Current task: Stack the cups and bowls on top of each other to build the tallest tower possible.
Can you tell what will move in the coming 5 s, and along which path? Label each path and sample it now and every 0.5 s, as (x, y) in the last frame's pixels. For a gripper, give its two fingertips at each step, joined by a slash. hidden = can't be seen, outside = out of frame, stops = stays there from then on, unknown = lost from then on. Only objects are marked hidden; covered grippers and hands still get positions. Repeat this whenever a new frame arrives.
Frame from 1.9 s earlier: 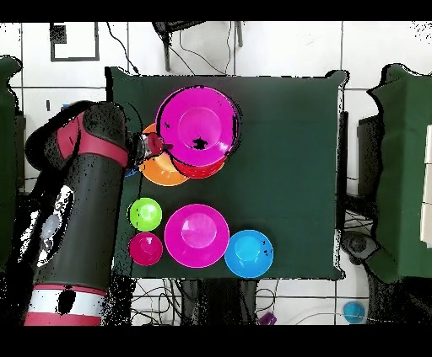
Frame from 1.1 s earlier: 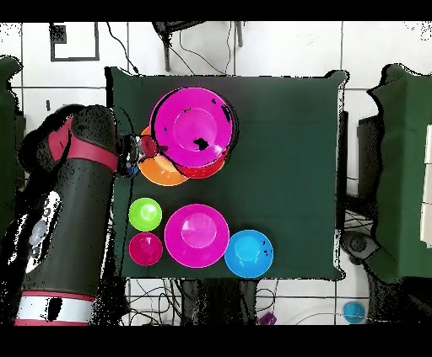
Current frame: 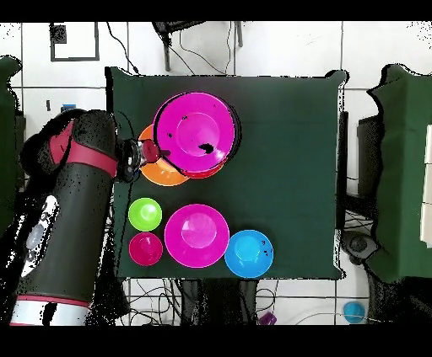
large magenta bowl: (194, 133) (197, 136) (198, 143) (198, 145) (198, 146) (200, 147) (201, 149) (203, 150) (204, 150) stops
gripper: (168, 154)/(168, 154) (170, 157)/(170, 157) (170, 164)/(170, 164) (169, 165)/(169, 165) (169, 165)/(169, 165) (171, 165)/(171, 165) (174, 168)/(174, 168) (175, 169)/(175, 169) (176, 169)/(176, 169) (177, 168)/(177, 168) (177, 165)/(177, 165)

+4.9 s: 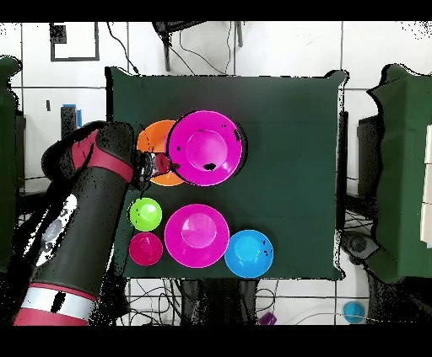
large magenta bowl: (205, 148) (204, 144) (204, 143) (204, 143) (202, 145) (202, 145) (202, 145) (195, 147) (177, 151) (165, 154) (163, 154)
gripper: (177, 166)/(177, 166) (177, 163)/(177, 163) (177, 162)/(177, 162) (177, 163)/(177, 163) (172, 164)/(182, 161) (172, 164)/(182, 161) (171, 163)/(181, 161) (167, 160)/(178, 157) (162, 158)/(173, 157) (159, 159)/(171, 159) (159, 154)/(172, 154)

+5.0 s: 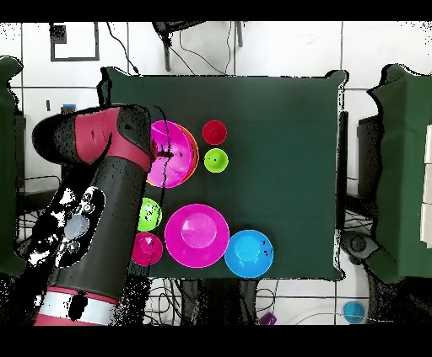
gripper: (159, 154)/(172, 154) (157, 151)/(170, 151) (157, 151)/(170, 151) (158, 151)/(171, 151) (158, 151)/(171, 150) (163, 143)/(176, 143) (171, 141)/(185, 142) (169, 142)/(182, 143) (170, 143)/(183, 143) (175, 144)/(188, 144) (175, 143)/(187, 143)

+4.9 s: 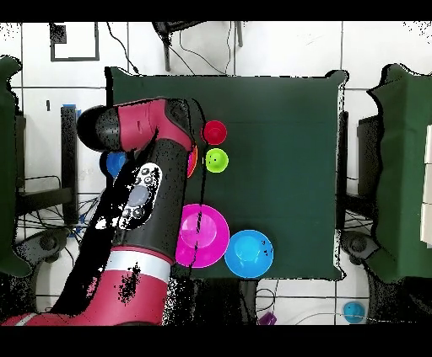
gripper: (175, 143)/(188, 143) (175, 143)/(188, 143) (180, 144)/(193, 143) (178, 145)/(191, 144) (180, 147)/(192, 146) (182, 148)/(195, 146) (186, 151)/(198, 150) (190, 159)/(201, 158) (191, 162)/(202, 160) (191, 164)/(203, 164) (187, 168)/(199, 167)

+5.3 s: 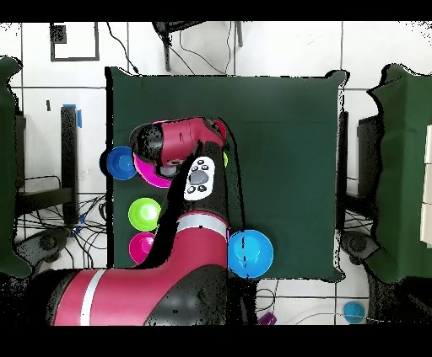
gripper: (186, 170)/(198, 169) (186, 170)/(198, 169) (186, 169)/(198, 168) (186, 170)/(198, 170) (181, 174)/(194, 174) (183, 171)/(196, 170) (186, 167)/(199, 166) (193, 163)/(206, 163) (200, 169)/(213, 169) (211, 168)/(224, 169) (218, 172)/(231, 173)

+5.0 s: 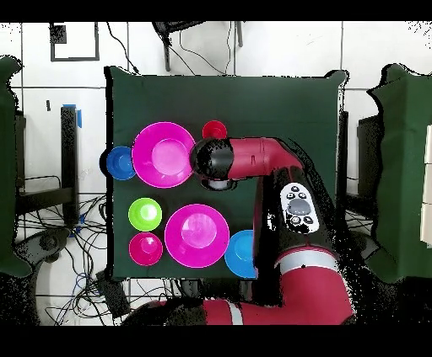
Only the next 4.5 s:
gripper: (218, 172)/(231, 173) (212, 169)/(225, 170) (214, 168)/(227, 168) (211, 168)/(224, 168) (212, 169)/(225, 169) (223, 172)/(236, 172) (224, 167)/(237, 168) (224, 163)/(237, 163) (228, 164)/(240, 164) (227, 165)/(240, 165)

